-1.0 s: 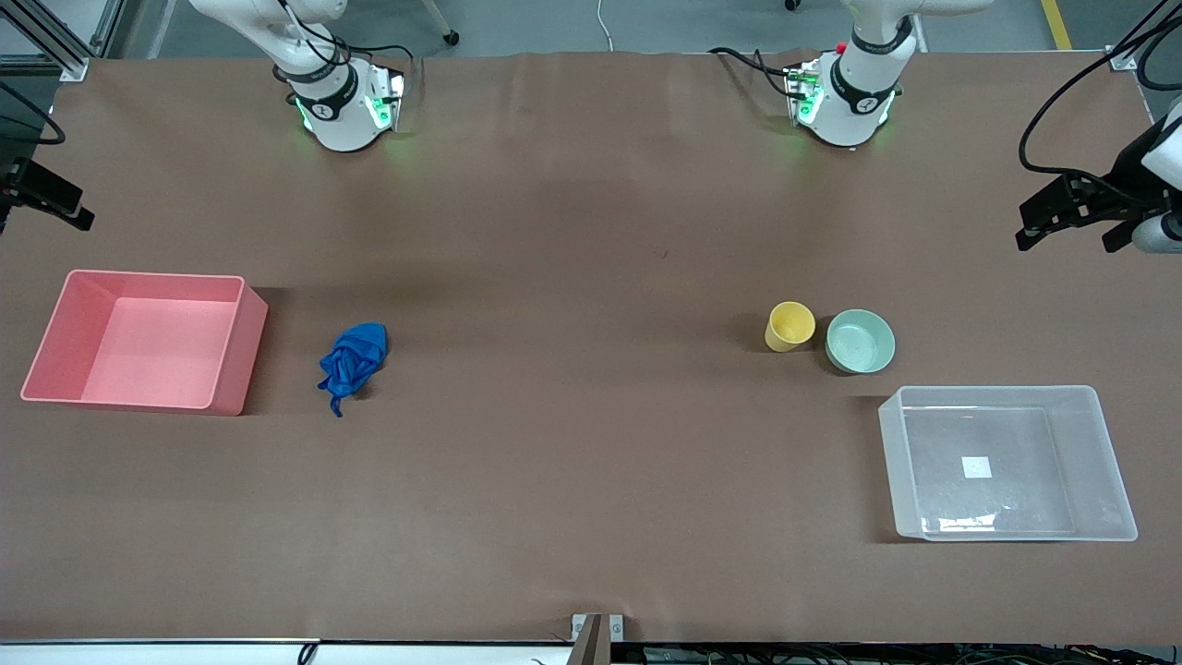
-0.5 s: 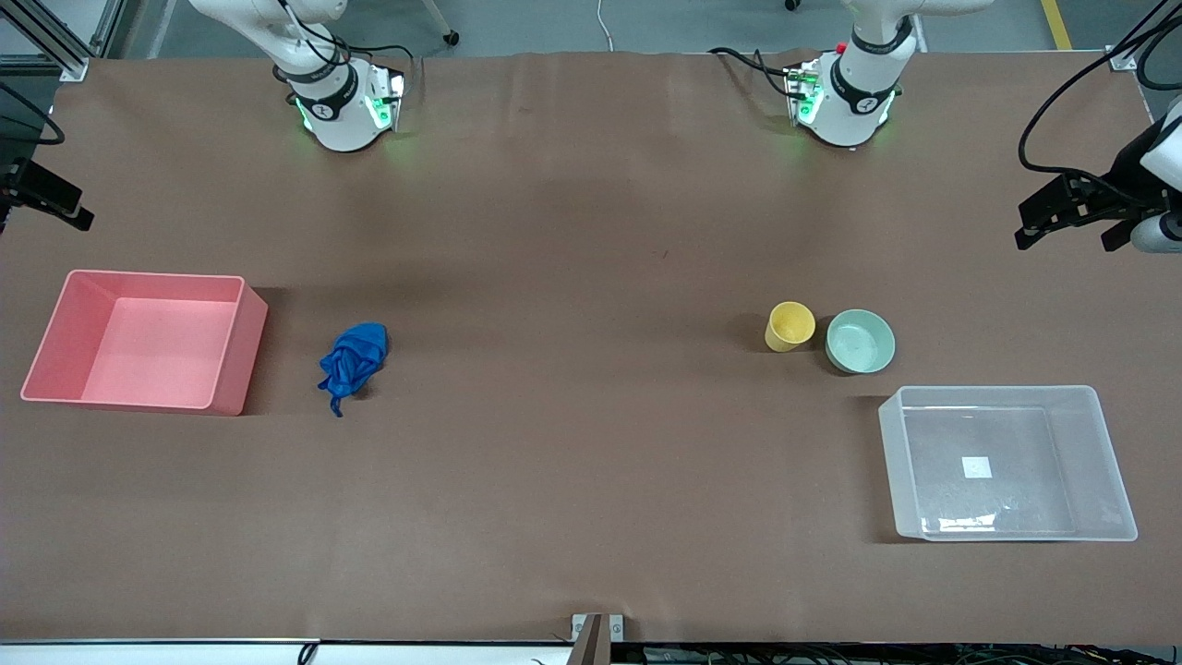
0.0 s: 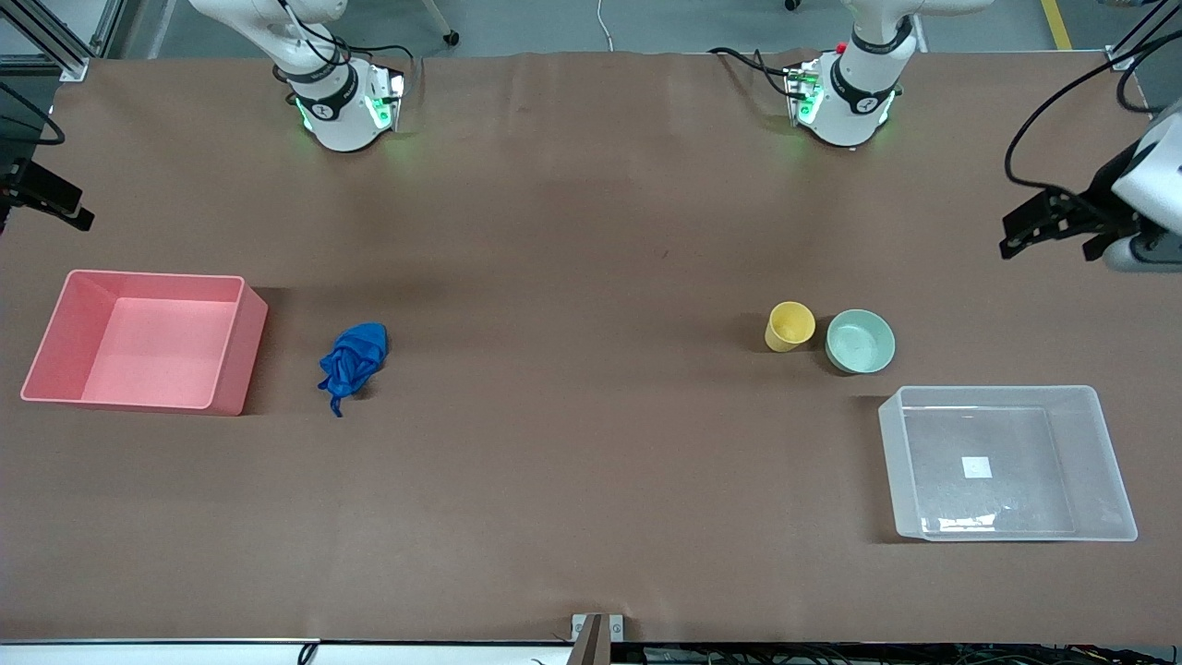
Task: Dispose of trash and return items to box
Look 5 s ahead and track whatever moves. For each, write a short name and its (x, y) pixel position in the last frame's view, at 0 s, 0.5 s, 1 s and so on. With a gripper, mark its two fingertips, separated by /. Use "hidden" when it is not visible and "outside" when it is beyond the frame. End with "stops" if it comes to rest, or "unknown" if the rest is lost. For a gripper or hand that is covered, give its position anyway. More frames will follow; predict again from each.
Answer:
crumpled blue cloth: (353, 362) (353, 362) (353, 362) (353, 362) (353, 361) (354, 359) (235, 332) (104, 308) (136, 336) (169, 349) (174, 351)
mint green bowl: (859, 342) (859, 342) (859, 342) (859, 342) (868, 339) (896, 331) (958, 397) (974, 444) (963, 460) stops
robot's left gripper: (1004, 255)/(1079, 256) (934, 317)/(996, 318) (879, 336)/(929, 337) (870, 346)/(900, 346) (885, 345)/(888, 345) (924, 332)/(927, 332) (996, 401)/(998, 401) (1012, 453)/(1014, 453) (989, 462)/(993, 462) (1015, 458)/(1056, 460) (909, 343)/(965, 351)
robot's right gripper: (11, 216)/(89, 224) (116, 290)/(184, 292) (267, 367)/(322, 366) (306, 375)/(355, 374) (332, 372)/(356, 373) (345, 369)/(351, 369) (215, 345)/(222, 346) (71, 318)/(78, 319) (114, 346)/(122, 346) (136, 357)/(169, 358) (47, 314)/(112, 324)

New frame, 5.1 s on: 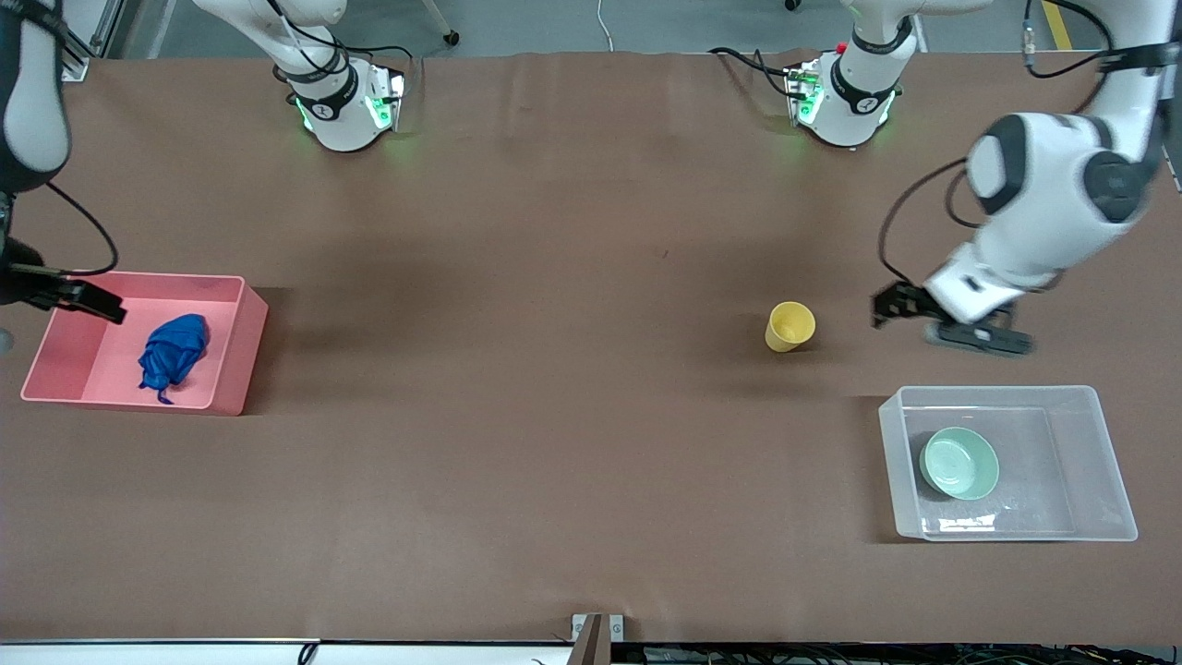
yellow cup: (789, 327) (789, 327) (789, 327) (804, 333) (910, 375) (983, 409) (980, 423) (976, 438) (973, 449) stops
robot's left gripper: (878, 324)/(932, 334) (803, 310)/(851, 323) (792, 328)/(821, 336) (807, 332)/(808, 332) (884, 357)/(886, 357) (1014, 433)/(1016, 433) (985, 453)/(995, 454) (1019, 453)/(1076, 457) (1075, 361)/(1151, 366) (1113, 287)/outside (1108, 257)/outside
robot's right gripper: (56, 306)/(122, 319) (85, 253)/(149, 269) (32, 225)/(101, 238) (30, 228)/(102, 239) (14, 223)/(91, 231) stops

